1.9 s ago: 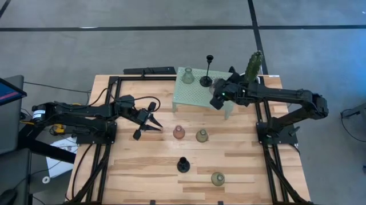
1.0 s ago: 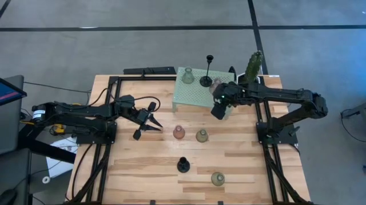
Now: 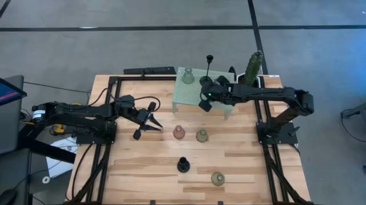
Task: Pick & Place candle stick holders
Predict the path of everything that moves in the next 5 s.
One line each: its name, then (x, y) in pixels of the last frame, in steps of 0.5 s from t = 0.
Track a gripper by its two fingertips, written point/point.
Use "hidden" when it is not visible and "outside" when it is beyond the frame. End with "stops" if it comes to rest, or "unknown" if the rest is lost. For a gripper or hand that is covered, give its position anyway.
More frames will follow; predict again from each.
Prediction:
robot's right gripper: (207, 91)/(207, 91) (211, 87)/(211, 87) (215, 82)/(215, 82) (215, 82)/(215, 82) (212, 95)/(212, 95) (220, 119)/(220, 119) (218, 134)/(218, 134) (216, 136)/(216, 136) (212, 139)/(212, 139) (206, 139)/(208, 134) (201, 138)/(206, 128)

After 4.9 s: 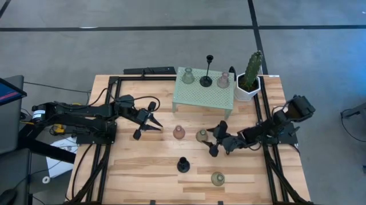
green glass candle holder: (202, 136) (202, 136) (202, 136) (202, 135) (200, 134) (198, 134) (195, 127) (192, 111) (189, 96) (190, 91) (190, 90)
robot's right gripper: (201, 140)/(206, 130) (200, 136)/(205, 127) (200, 136)/(203, 128) (200, 134)/(203, 129) (199, 134)/(201, 130) (196, 135)/(197, 131) (196, 124)/(198, 120) (190, 107)/(192, 104) (186, 92)/(188, 89) (188, 87)/(191, 83) (188, 87)/(191, 83)

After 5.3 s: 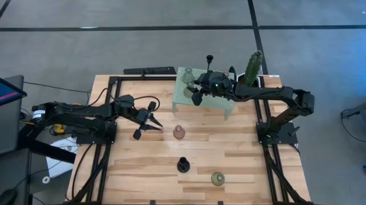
robot's left gripper: (163, 127)/(161, 129) (163, 127)/(161, 129) (163, 127)/(161, 129) (163, 129)/(162, 132) (167, 152)/(165, 154) (170, 159)/(170, 159) (177, 163)/(177, 163) (179, 163)/(179, 164) (183, 161)/(181, 168) stops
robot's right gripper: (187, 88)/(191, 82) (195, 86)/(199, 80) (212, 114)/(213, 110) (212, 135)/(212, 134) (213, 136)/(213, 136) (208, 138)/(208, 138) (205, 140)/(205, 140) stops

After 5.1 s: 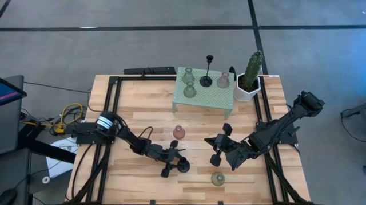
short black candlestick: (184, 165) (184, 165) (184, 164) (184, 163) (185, 163) (185, 158) (186, 150) stops
robot's left gripper: (186, 161)/(184, 168) (186, 163)/(185, 167) (186, 164)/(185, 165) (186, 163)/(186, 164) (186, 163)/(186, 164) (187, 161)/(187, 161) (188, 149)/(188, 149) stops
robot's right gripper: (205, 140)/(205, 140) (205, 140)/(205, 140) (205, 140)/(205, 140) (205, 140)/(205, 140) (204, 139)/(204, 139) (204, 138)/(204, 138) (193, 142)/(193, 142) (189, 144)/(190, 142) (186, 145)/(188, 138) (188, 155)/(189, 149) (187, 152)/(188, 144)

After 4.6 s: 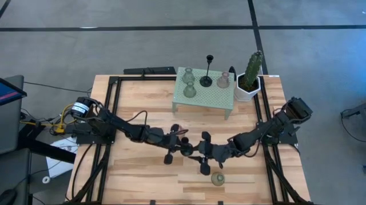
short black candlestick: (186, 147) (186, 148) (186, 147) (186, 146) (193, 140) (200, 122) (201, 101) (202, 99) (206, 90) (208, 85) (207, 86)
robot's left gripper: (188, 148)/(188, 149) (188, 149)/(188, 149) (188, 148)/(188, 149) (188, 148)/(188, 149) (187, 146)/(186, 150) (176, 142)/(175, 146) stops
robot's right gripper: (189, 157)/(189, 151) (186, 152)/(188, 143) (183, 146)/(184, 140) (184, 142)/(184, 142) (187, 140)/(187, 140) (197, 118)/(197, 118) (198, 97)/(198, 97) (200, 94)/(200, 94) (205, 84)/(205, 84) (207, 79)/(207, 79) (205, 79)/(207, 78)

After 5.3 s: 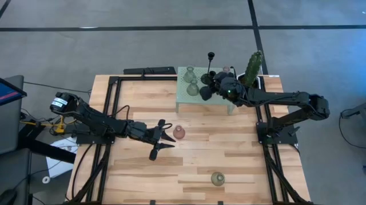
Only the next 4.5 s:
mauve glass candle holder: (224, 75) (224, 75) (224, 75) (225, 80) (225, 87) stops
short black candlestick: (208, 87) (208, 87) (207, 87) (206, 91) (205, 96) stops
mint green perforated stand: (206, 87) (206, 87) (206, 87) (206, 91) (205, 96) stops
tall black candlestick: (209, 71) (209, 71) (209, 71) (209, 74) (209, 80) stops
green glass candle holder: (190, 75) (190, 75) (190, 75) (191, 78) (192, 83) stops
robot's left gripper: (176, 142)/(175, 146) (176, 142)/(175, 146) (176, 142)/(175, 146) (175, 142)/(174, 146) (175, 142)/(174, 146) (175, 142)/(174, 146) (170, 144)/(170, 144) (168, 142)/(168, 142) (170, 133)/(170, 133) (170, 123)/(170, 123)
robot's right gripper: (206, 79)/(206, 78) (206, 85)/(209, 83) (203, 99)/(208, 93) (204, 110)/(207, 106) (211, 105)/(212, 104) (216, 108)/(216, 108) (225, 123)/(225, 122) (231, 130)/(231, 130) (233, 130)/(233, 130) (238, 123)/(238, 123)

